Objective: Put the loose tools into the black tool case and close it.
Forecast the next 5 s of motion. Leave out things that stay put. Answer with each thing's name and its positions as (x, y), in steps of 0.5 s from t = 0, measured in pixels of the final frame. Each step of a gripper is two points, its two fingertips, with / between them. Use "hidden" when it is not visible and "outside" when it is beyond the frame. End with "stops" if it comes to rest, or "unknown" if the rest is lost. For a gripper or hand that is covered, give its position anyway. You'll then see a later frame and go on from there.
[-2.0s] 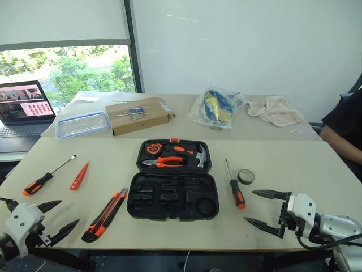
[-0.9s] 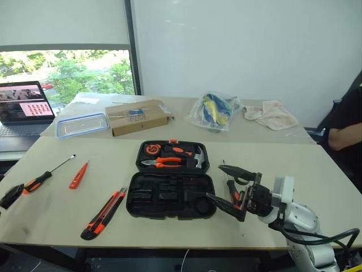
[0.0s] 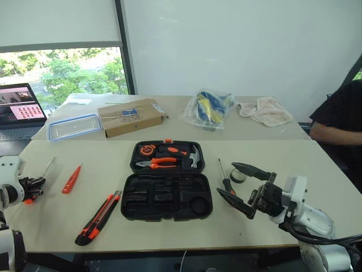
black and orange flathead screwdriver: (38, 185) (100, 168) (169, 185) (158, 178) (164, 178) (164, 179) (163, 180) (164, 180) stops
black and orange Phillips screwdriver: (228, 186) (233, 187) (230, 186) (234, 187) (234, 187) (233, 187) (233, 187) (234, 187) stops
orange voltage tester pen: (72, 180) (78, 176) (75, 177) (79, 176) (79, 176) (78, 176) (78, 176) (80, 176) stops
orange and black utility knife: (98, 219) (103, 215) (101, 216) (104, 215) (104, 215) (104, 215) (104, 215) (105, 216) stops
roll of black tape: (238, 176) (243, 177) (240, 176) (244, 177) (244, 177) (244, 176) (244, 176) (245, 177) stops
black tool case: (167, 181) (172, 181) (169, 181) (173, 181) stops
left gripper: (41, 178)/(46, 180) (104, 162)/(108, 167) (171, 181)/(171, 186) (162, 176)/(163, 181) (168, 176)/(169, 180) (171, 175)/(171, 179) (171, 174)/(171, 177) (170, 177)/(170, 181) (158, 183)/(160, 188) (98, 198)/(110, 211) (72, 201)/(89, 220)
right gripper: (231, 163)/(216, 189) (245, 173)/(230, 199) (253, 187)/(240, 212) (253, 190)/(238, 215) (249, 188)/(234, 214) (247, 186)/(232, 212) (245, 183)/(230, 209) (244, 180)/(229, 206) (245, 183)/(229, 208) (258, 192)/(243, 216) (272, 203)/(256, 224)

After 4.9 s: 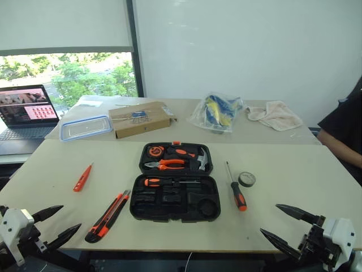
black and orange flathead screwdriver: (167, 182) (163, 183) (161, 183) (159, 184) (159, 184) (158, 184) (158, 184) (159, 183) (160, 183) (159, 183) (156, 183)
black and orange Phillips screwdriver: (236, 189) (232, 188) (231, 188) (233, 184) (197, 190) (176, 190) (176, 188) (176, 186) (180, 187) (181, 188) (177, 189)
orange voltage tester pen: (83, 178) (79, 178) (75, 179) (72, 180) (71, 181) (70, 181) (70, 181) (72, 180) (74, 179) (72, 180) (68, 183)
orange and black utility knife: (107, 217) (103, 219) (100, 222) (99, 222) (98, 223) (97, 224) (97, 223) (98, 221) (99, 221) (98, 222) (95, 223)
roll of black tape: (247, 179) (244, 177) (242, 177) (240, 176) (239, 176) (239, 176) (238, 175) (238, 176) (240, 176) (240, 176) (237, 175)
black tool case: (175, 182) (172, 183) (170, 184) (169, 184) (168, 184) (167, 184) (167, 183) (167, 183) (168, 183) (168, 183) (165, 183)
left gripper: (64, 206)/(81, 224) (105, 184)/(118, 206) (119, 182)/(130, 205) (118, 183)/(130, 205) (116, 183)/(128, 205) (115, 186)/(127, 208) (115, 187)/(127, 209) (115, 186)/(127, 208) (116, 183)/(128, 205) (119, 182)/(131, 204) (120, 185)/(131, 207)
right gripper: (275, 205)/(260, 228) (259, 192)/(242, 205) (243, 192)/(224, 197) (238, 184)/(230, 190) (207, 187)/(202, 194) (190, 186)/(187, 195) (188, 184)/(186, 193) (188, 181)/(186, 191) (190, 179)/(189, 193) (185, 178)/(184, 188) (178, 183)/(177, 187)

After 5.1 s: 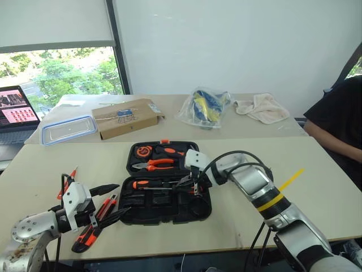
orange voltage tester pen: (67, 184) (69, 183) (73, 180) (71, 180) (80, 176) (116, 168) (149, 191) (151, 193) (150, 194) (149, 194) (147, 194)
left gripper: (120, 185)/(131, 207) (78, 199)/(96, 212) (27, 215)/(52, 216) (41, 191)/(59, 191) (85, 172)/(89, 175) (114, 165)/(117, 170) (142, 191)/(144, 196) (148, 193)/(150, 198) (147, 193)/(148, 197) (146, 193)/(147, 197) (149, 192)/(148, 194)
right gripper: (176, 184)/(175, 187) (193, 179)/(189, 190) (214, 173)/(207, 193) (219, 163)/(210, 188) (219, 162)/(210, 188) (229, 168)/(219, 194) (231, 174)/(221, 201) (232, 172)/(221, 199) (230, 172)/(219, 199) (228, 172)/(218, 198) (226, 171)/(215, 197)

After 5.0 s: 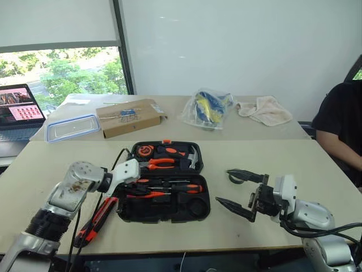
orange and black utility knife: (96, 220) (96, 220) (92, 223) (100, 217) (96, 220) (119, 211) (149, 202) (152, 210) stops
left gripper: (149, 192)/(148, 194) (154, 193)/(154, 197) (96, 183)/(105, 196) (44, 219)/(65, 233) (94, 212)/(110, 224) (115, 207)/(123, 217) (143, 199)/(144, 211) (149, 207)/(151, 217) (151, 206)/(151, 213) (155, 203)/(152, 206) (158, 205)/(156, 208)
right gripper: (226, 171)/(215, 197) (226, 172)/(216, 198) (227, 179)/(219, 206) (222, 184)/(215, 215) (218, 182)/(213, 214) (222, 183)/(215, 215) (226, 185)/(219, 216) (231, 186)/(223, 216) stops

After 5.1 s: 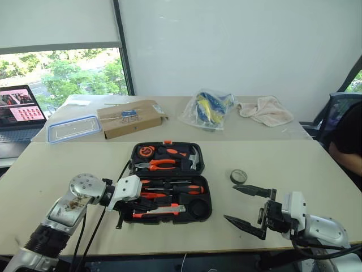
black and orange flathead screwdriver: (158, 183) (155, 184) (155, 184) (155, 184) (155, 184) (155, 183) (155, 182) (155, 183) (154, 184) (154, 190) (153, 192)
black and orange Phillips screwdriver: (180, 189) (177, 189) (177, 189) (177, 189) (178, 190) (178, 189) (178, 188) (178, 188) (176, 189) (178, 196) (178, 198)
orange voltage tester pen: (148, 196) (146, 196) (145, 197) (145, 197) (145, 197) (146, 196) (146, 195) (146, 195) (144, 196) (144, 205) (144, 206)
orange and black utility knife: (153, 211) (152, 211) (152, 211) (152, 212) (153, 212) (153, 211) (153, 210) (152, 211) (151, 211) (153, 221) (152, 222)
roll of black tape: (239, 177) (235, 177) (235, 176) (236, 176) (238, 177) (218, 191) (197, 204) (197, 206) (196, 207) (199, 216) (198, 218)
black tool case: (166, 184) (163, 184) (163, 184) (163, 185) (163, 185) (163, 184) (164, 183) (163, 183) (162, 184) (163, 191) (163, 192)
left gripper: (158, 205)/(157, 209) (156, 205)/(155, 209) (140, 194)/(142, 206) (121, 177)/(127, 201) (130, 180)/(135, 206) (133, 185)/(137, 213) (136, 190)/(139, 219) (128, 185)/(131, 205) (115, 178)/(117, 180) (126, 185)/(127, 188) (104, 180)/(114, 186)
right gripper: (232, 186)/(223, 215) (236, 189)/(227, 218) (258, 191)/(245, 216) (260, 186)/(248, 204) (234, 178)/(230, 188) (214, 193)/(211, 201) (195, 206)/(192, 216) (199, 195)/(197, 202) (204, 176)/(203, 178) (200, 179)/(199, 182) (213, 175)/(209, 185)

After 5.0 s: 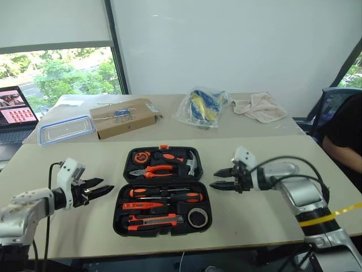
black tool case: (163, 192) (162, 192) (160, 192) (160, 191) (164, 199) (167, 207) (170, 207) (167, 202) (164, 197) stops
left gripper: (104, 180)/(114, 186) (110, 175)/(119, 180) (118, 172)/(122, 176) (121, 172)/(122, 176) (118, 183)/(121, 194) (115, 194)/(119, 211) (122, 178)/(126, 187) (131, 178)/(131, 180) (136, 180)/(136, 183) (150, 173)/(151, 175) (161, 177)/(161, 178)
right gripper: (213, 175)/(209, 185) (206, 169)/(202, 178) (199, 166)/(197, 172) (195, 165)/(195, 169) (204, 173)/(203, 183) (212, 181)/(212, 197) (219, 211)/(218, 222) (211, 211)/(211, 214) (208, 200)/(208, 202) (205, 217)/(205, 219) (195, 218)/(194, 220)

